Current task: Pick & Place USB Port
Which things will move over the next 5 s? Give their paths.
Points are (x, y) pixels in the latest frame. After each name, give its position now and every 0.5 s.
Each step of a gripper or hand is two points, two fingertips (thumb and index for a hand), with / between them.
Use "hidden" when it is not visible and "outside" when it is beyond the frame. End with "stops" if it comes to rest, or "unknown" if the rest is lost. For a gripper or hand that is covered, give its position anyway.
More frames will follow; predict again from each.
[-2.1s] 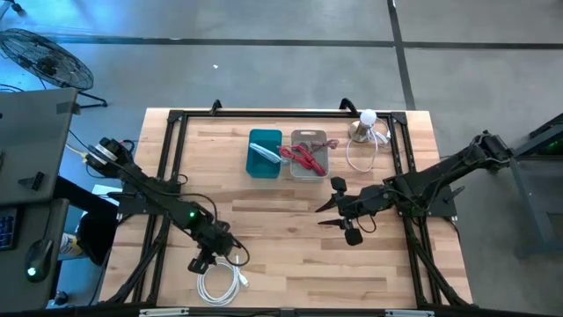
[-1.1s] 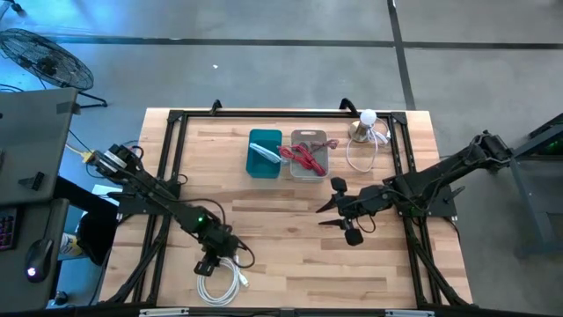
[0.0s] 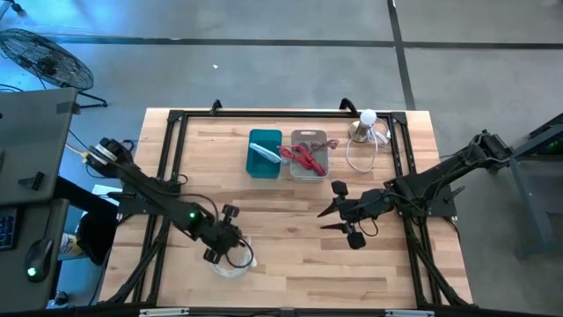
coiled white USB cable: (232, 257) (244, 226) (248, 201) (250, 185) (257, 168) (262, 159) (263, 156) (267, 164) (268, 168) stops
teal plastic container: (264, 153) (264, 153) (264, 153) (264, 153) (264, 153) (264, 153) (264, 153) (263, 164) stops
small white cable bundle: (267, 153) (267, 153) (267, 153) (267, 153) (267, 153) (267, 153) (267, 153) (267, 162) stops
robot's left gripper: (237, 237)/(237, 238) (243, 207)/(243, 207) (240, 185)/(240, 185) (243, 166)/(243, 167) (248, 151)/(248, 152) (252, 145)/(252, 146) (253, 139)/(253, 140) (260, 152)/(260, 153) (265, 155)/(266, 162) (254, 152)/(254, 161) (251, 157)/(250, 166)
robot's right gripper: (321, 227)/(318, 217) (322, 228)/(319, 218) (322, 228)/(319, 218) (322, 228)/(320, 218) (323, 227)/(320, 218) (323, 227)/(321, 217) (324, 227)/(321, 218) (325, 227)/(322, 218) (325, 228)/(323, 218) (355, 204)/(352, 194) (373, 179)/(372, 169)

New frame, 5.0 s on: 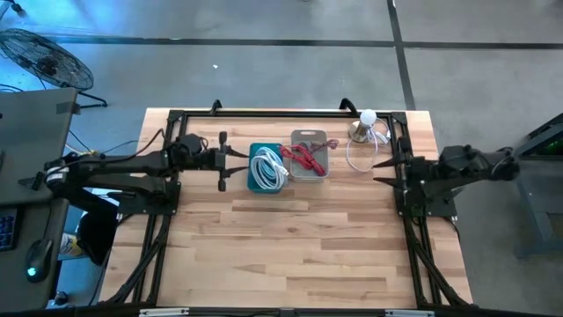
robot's left gripper: (251, 157)/(250, 166) (252, 167)/(251, 176) (252, 172)/(251, 181) (252, 173)/(251, 182) (251, 175)/(250, 184) (250, 182)/(247, 191) (233, 198)/(230, 202) (219, 194)/(219, 194) (220, 197)/(220, 197) stops
robot's right gripper: (373, 179)/(372, 169) (358, 176)/(358, 166) (353, 172)/(353, 167) (351, 174)/(351, 174) stops

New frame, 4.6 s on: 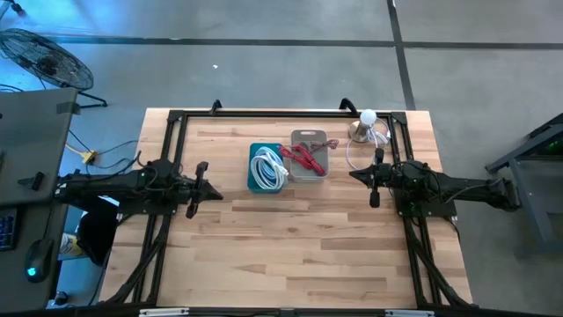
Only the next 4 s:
human hand: outside outside outside outside outside (2, 309)/(9, 294) (9, 294)/(17, 279) (15, 279)/(24, 264) (18, 269)/(29, 255)
robot's left gripper: (223, 199)/(223, 199) (224, 197)/(224, 197) (227, 186)/(227, 186) stops

